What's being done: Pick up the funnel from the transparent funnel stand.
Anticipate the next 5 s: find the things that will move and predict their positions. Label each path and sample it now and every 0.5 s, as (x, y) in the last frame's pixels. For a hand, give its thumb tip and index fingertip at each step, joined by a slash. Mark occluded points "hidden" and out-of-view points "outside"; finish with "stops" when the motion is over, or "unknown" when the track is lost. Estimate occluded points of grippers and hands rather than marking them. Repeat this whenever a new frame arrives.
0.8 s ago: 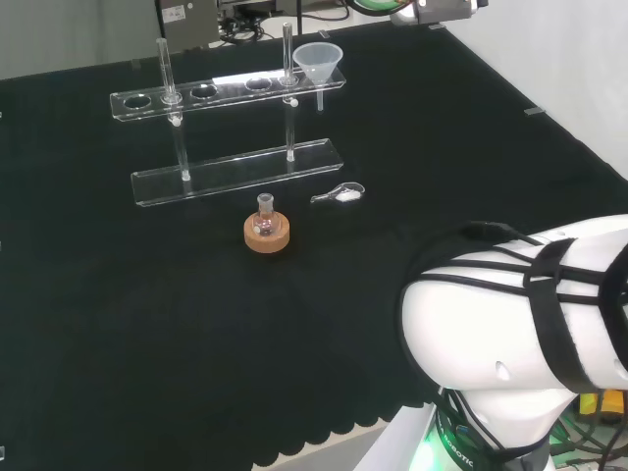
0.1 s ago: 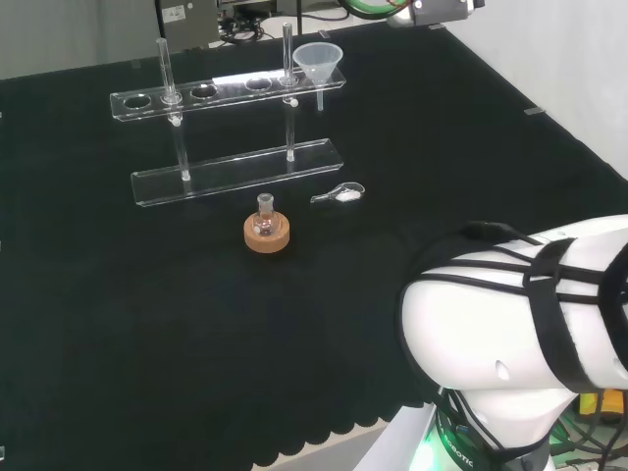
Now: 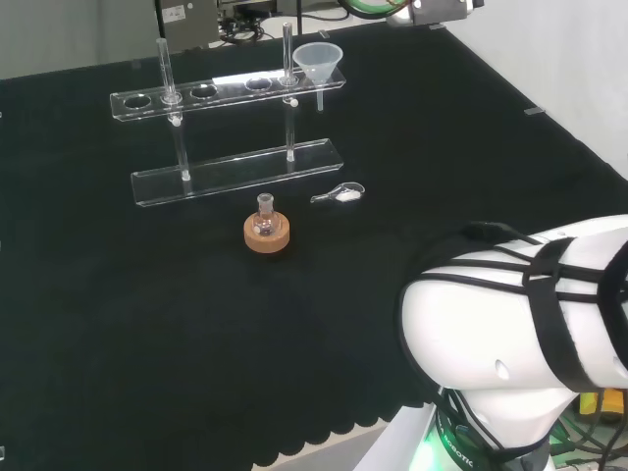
five-fingered robot hand: outside outside outside outside outside outside (320, 29)/(318, 9) (313, 46)/(314, 21) (309, 65)/(311, 36) (306, 72)/(308, 43) (305, 73)/(308, 45)

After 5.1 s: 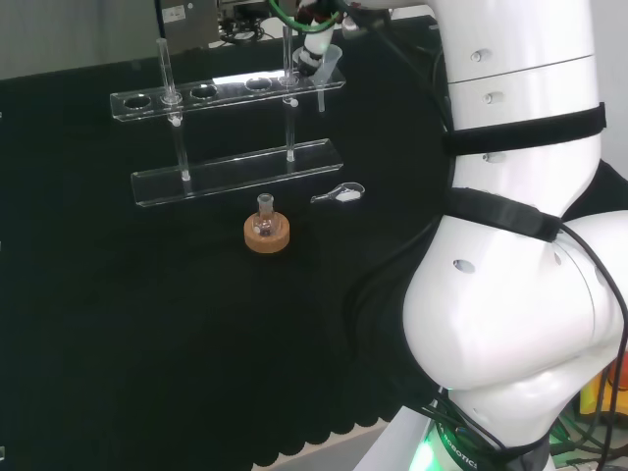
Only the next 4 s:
five-fingered robot hand: (305, 74)/(308, 45) (306, 78)/(310, 48) (307, 84)/(312, 51) (304, 81)/(311, 50) (306, 81)/(313, 51) (309, 84)/(315, 53) (313, 86)/(317, 55) (316, 91)/(320, 60) (319, 85)/(322, 55)

